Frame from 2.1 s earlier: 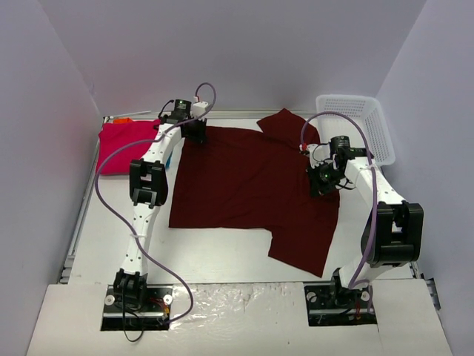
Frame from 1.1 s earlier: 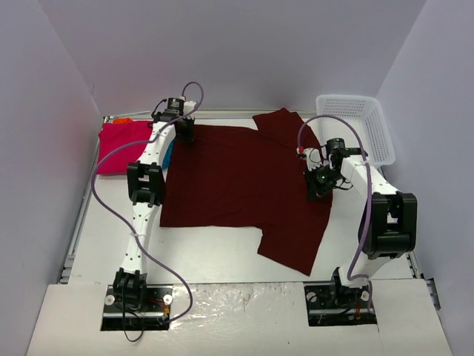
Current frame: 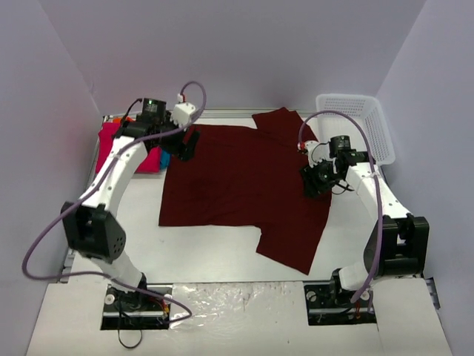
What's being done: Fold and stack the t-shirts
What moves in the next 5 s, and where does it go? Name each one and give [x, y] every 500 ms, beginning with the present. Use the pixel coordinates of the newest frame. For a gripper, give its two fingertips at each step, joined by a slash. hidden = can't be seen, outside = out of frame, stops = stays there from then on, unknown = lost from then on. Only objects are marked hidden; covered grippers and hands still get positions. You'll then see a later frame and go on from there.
left gripper: [182, 160]/[192, 155] [169, 207]/[178, 194] [159, 244]/[166, 227] [159, 239]/[165, 225] [161, 230]/[164, 225] [162, 226]/[164, 223] [162, 218]/[164, 215] [159, 211]/[162, 208] [155, 207]/[157, 205] [153, 206]/[155, 204] [151, 205]/[153, 203]
right gripper: [303, 185]/[311, 197] [313, 186]/[318, 199] [321, 187]/[325, 200] [324, 187]/[327, 201] [322, 187]/[326, 201] [315, 186]/[321, 199] [308, 204]/[318, 214] [305, 216]/[314, 223] [303, 212]/[307, 215] [298, 200]/[304, 204] [292, 206]/[304, 213]

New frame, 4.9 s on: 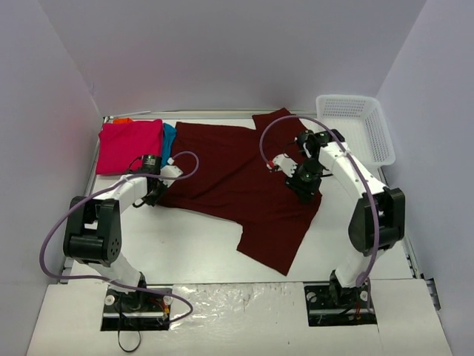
right gripper: [297, 196]/[307, 202] [278, 233]/[295, 239] [258, 262]/[281, 266] [252, 274]/[279, 276] [250, 277]/[279, 279] [259, 274]/[278, 275] [269, 267]/[277, 268] [279, 257]/[283, 258] [298, 235]/[302, 237] [309, 215]/[313, 217] [307, 194]/[310, 196]

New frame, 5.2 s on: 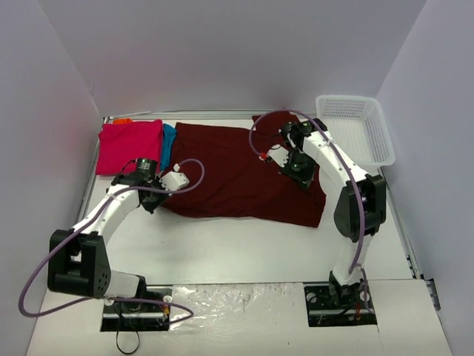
left gripper: [151, 213]/[153, 210] [157, 196]/[159, 194] [159, 188]/[161, 186] [159, 187]/[161, 185] [162, 186]/[166, 185] [165, 193]/[175, 193] [161, 208]/[174, 200] [162, 208]/[174, 200] [159, 205]/[164, 201] stops
right gripper: [304, 187]/[308, 188] [304, 170]/[308, 171] [301, 161]/[304, 162] [297, 161]/[301, 163] [291, 160]/[297, 163] [287, 161]/[297, 168] [305, 176]/[316, 184] [307, 182]/[318, 193] [308, 195]/[319, 206] [312, 203]/[322, 207] [316, 211]/[325, 206]

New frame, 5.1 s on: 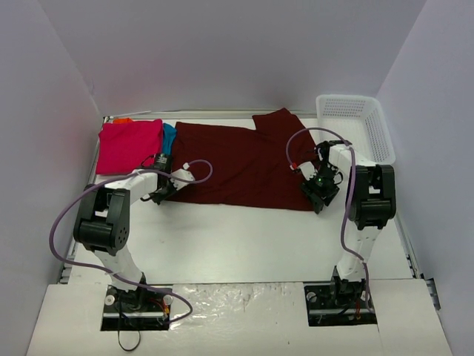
dark maroon t-shirt: [244, 164] [246, 170] [247, 178] [248, 187] [248, 198] stops
left gripper: [158, 204]/[161, 201] [154, 212]/[157, 209] [149, 220]/[152, 217] [144, 232]/[147, 229] [139, 244]/[148, 243] [147, 221]/[160, 215] [158, 189]/[171, 184] [162, 177]/[175, 175] [159, 177]/[170, 174] [161, 173]/[172, 171] [165, 171]/[177, 169]
right gripper: [317, 213]/[326, 205] [323, 215]/[330, 210] [330, 218]/[334, 216] [335, 224]/[339, 223] [336, 233]/[342, 230] [335, 203]/[345, 202] [325, 175]/[336, 174] [310, 169]/[321, 167] [305, 173]/[316, 169] stops

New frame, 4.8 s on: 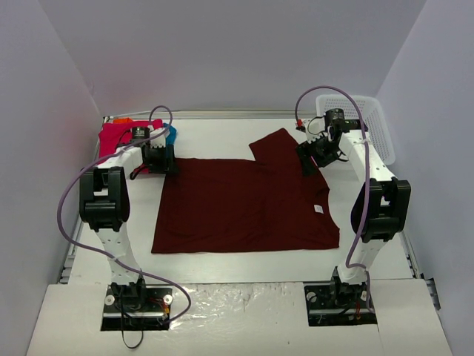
left gripper: [165, 174]/[177, 171] [165, 168]/[176, 166] [169, 168]/[181, 167] [170, 166]/[180, 165] [169, 162]/[173, 160] [168, 158]/[172, 157] [166, 151]/[170, 149] [166, 158]/[170, 156] stops
right gripper: [304, 175]/[315, 171] [303, 176]/[314, 173] [303, 177]/[314, 174] [302, 179]/[313, 175] [302, 181]/[312, 178] [299, 170]/[309, 167] [288, 143]/[298, 141] [283, 141]/[293, 139] [278, 138]/[289, 136] [278, 135]/[287, 135] [280, 134]/[286, 135]

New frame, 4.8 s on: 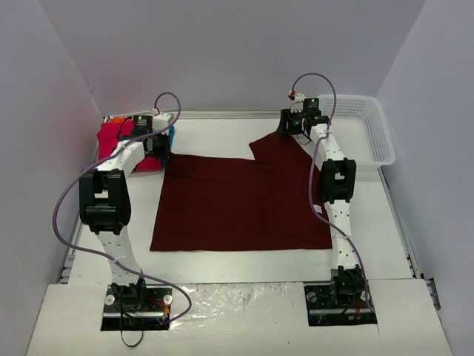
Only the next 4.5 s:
dark maroon t-shirt: [247, 199] [247, 199] [247, 199] [248, 199] [248, 199] [247, 200] [246, 204] [244, 213] [245, 216] [245, 217]
left gripper: [167, 156]/[170, 155] [167, 156]/[171, 155] [168, 157]/[171, 156] [169, 158]/[172, 156] [170, 156]/[173, 154] [166, 160]/[169, 158] [162, 168]/[165, 166] [160, 180]/[163, 178] [159, 191]/[162, 189] [159, 199]/[162, 196]
right gripper: [278, 134]/[286, 136] [283, 133]/[287, 135] [285, 133]/[288, 134] [288, 131]/[291, 133] [294, 130]/[297, 131] [300, 135]/[303, 136] [310, 148]/[313, 149] [314, 168]/[317, 169] [317, 182]/[320, 184] [318, 192]/[321, 193]

